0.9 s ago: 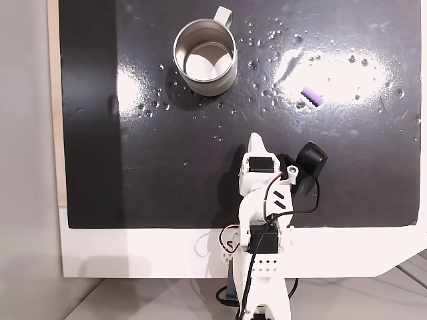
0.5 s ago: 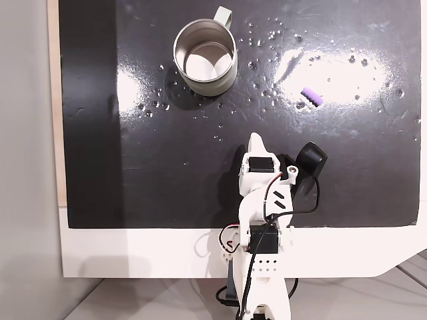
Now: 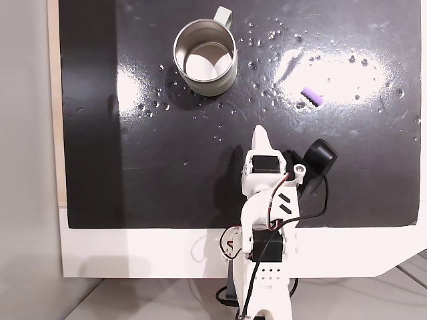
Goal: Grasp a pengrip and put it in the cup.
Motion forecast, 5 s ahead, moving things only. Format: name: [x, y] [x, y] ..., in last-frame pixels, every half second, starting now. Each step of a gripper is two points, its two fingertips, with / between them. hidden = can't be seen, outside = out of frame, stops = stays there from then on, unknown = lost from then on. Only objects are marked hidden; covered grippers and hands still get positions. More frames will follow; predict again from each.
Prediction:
purple pen grip: [312, 97] [312, 97] [312, 97] [312, 97] hidden [304, 105] [309, 99] [282, 71] [233, 56] hidden hidden
white robot gripper: [259, 125]/[262, 128] [307, 89]/[310, 93] [327, 80]/[319, 93] [322, 83]/[312, 105] [316, 87]/[308, 111] [310, 101]/[306, 111] [314, 96]/[311, 106] [288, 67]/[285, 78] [237, 51]/[237, 62] [215, 43]/[217, 60] [204, 39]/[207, 60]

